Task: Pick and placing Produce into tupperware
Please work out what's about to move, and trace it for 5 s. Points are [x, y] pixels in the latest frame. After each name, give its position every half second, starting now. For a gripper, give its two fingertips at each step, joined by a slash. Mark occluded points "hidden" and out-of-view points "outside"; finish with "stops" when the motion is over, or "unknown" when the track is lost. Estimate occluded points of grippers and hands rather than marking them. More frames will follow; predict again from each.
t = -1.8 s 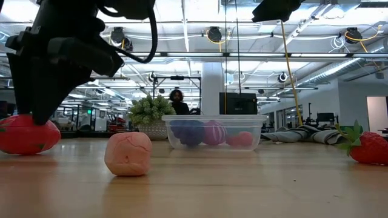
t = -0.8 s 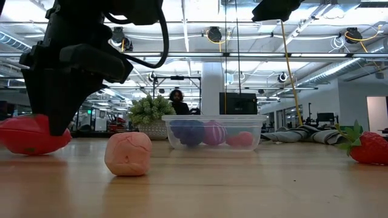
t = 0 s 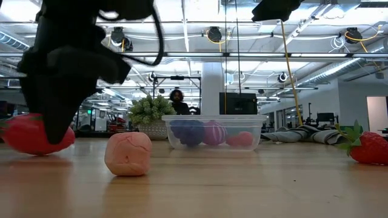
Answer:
red toy dragon fruit: [36, 134] [33, 134] [44, 127] [54, 119] [65, 111] [141, 77] [198, 54] [214, 57] [223, 80] [230, 98] [235, 105]
robot's left gripper: [41, 132]/[54, 141] [24, 150]/[34, 161] [28, 149]/[38, 160] [30, 150]/[39, 159] [61, 125]/[73, 128] [139, 96]/[153, 87] [203, 70]/[213, 55] [226, 45]/[236, 32] [224, 102]/[235, 99] [235, 105]/[246, 101] [235, 115]/[247, 113]
robot's right gripper: [251, 13]/[252, 19] [249, 9]/[249, 15] [249, 9]/[250, 15] [249, 9]/[250, 15] [249, 9]/[250, 15] [249, 9]/[250, 15] [248, 1]/[248, 7] outside outside outside outside

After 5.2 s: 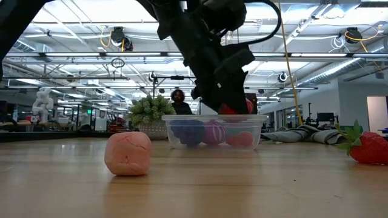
red toy dragon fruit: [235, 109] [236, 109] [237, 108] [237, 108] [237, 110] [233, 124] [232, 134] stops
robot's left gripper: [235, 119]/[246, 117] [235, 119]/[247, 117] [236, 118]/[247, 116] [236, 119]/[247, 118] [236, 120]/[247, 119] [235, 120]/[248, 119] [239, 82]/[251, 76] [160, 43]/[165, 35] [101, 69]/[103, 68] [89, 75]/[93, 77] [93, 79]/[98, 78]
robot's right gripper: outside outside outside outside outside outside outside [264, 4]/[265, 11] outside [332, 34]/[312, 58] [382, 103]/[366, 120]

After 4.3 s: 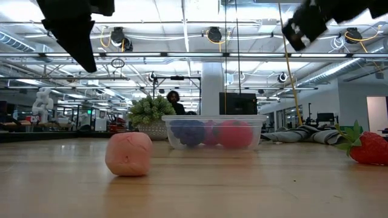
robot's left gripper: [93, 72]/[96, 72] [86, 80]/[91, 82] [93, 79]/[98, 78] stops
robot's right gripper: outside/[290, 18] [377, 91]/[361, 110] [373, 108]/[358, 126] [349, 98]/[330, 114] [352, 103]/[322, 113] [317, 61]/[293, 75] [293, 84]/[278, 90] [361, 92]/[338, 105] outside outside outside

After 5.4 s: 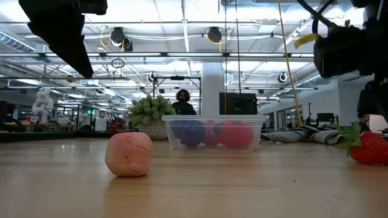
robot's left gripper: [91, 78]/[93, 76] [92, 77]/[93, 75] [92, 77]/[93, 75] [92, 77]/[93, 75] [91, 77]/[92, 74] [91, 77]/[92, 74] [92, 76]/[93, 74] [93, 75]/[94, 74] [92, 72]/[90, 67] stops
robot's right gripper: outside outside outside [384, 90]/[368, 121] [358, 73]/[340, 83] [370, 131]/[347, 128] [362, 130]/[342, 127] [383, 129]/[357, 128] outside/[369, 158] [382, 167]/[353, 157] [372, 166]/[346, 156]

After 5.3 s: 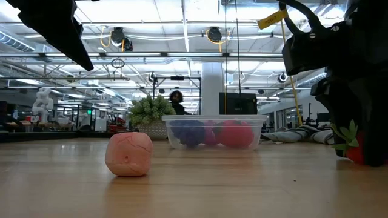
toy strawberry with green leaves: [364, 147] [364, 147] [363, 147] [360, 145] [327, 115] [225, 58] [201, 87] [208, 99] [215, 111] [215, 111] [212, 119]
robot's right gripper: [370, 165]/[345, 156] [370, 165]/[345, 157] [368, 164]/[349, 158] [366, 164]/[352, 158] [327, 127]/[318, 128] [214, 58]/[214, 67] [193, 89]/[195, 92] [202, 106]/[204, 108] [209, 115]/[210, 117] [207, 114]/[209, 115] [206, 112]/[207, 114]

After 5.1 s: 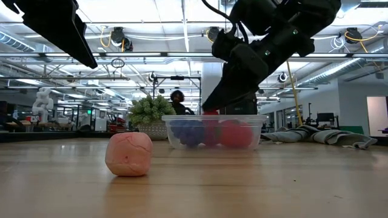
toy strawberry with green leaves: [212, 121] [213, 129] stops
pink toy peach: [129, 154] [129, 154] [129, 154] [129, 154] [129, 154] [129, 154] [129, 154] [138, 151] [155, 147] [176, 145] [195, 147]
robot's left gripper: [97, 67]/[93, 66] [97, 67]/[93, 66] [99, 66]/[95, 64] [120, 48]/[120, 30] [136, 69]/[138, 45] [155, 106]/[164, 87] [159, 100]/[171, 80] [144, 102]/[156, 70] [122, 120]/[129, 94] [124, 151]/[124, 146] [146, 140]/[148, 144]
robot's right gripper: [204, 109]/[205, 112] [199, 103]/[201, 107] [193, 69]/[194, 77] outside/[206, 17] outside/[220, 14] outside/[220, 12] outside/[220, 13] outside/[220, 14] outside/[220, 14] outside/[222, 18] outside/[222, 18]

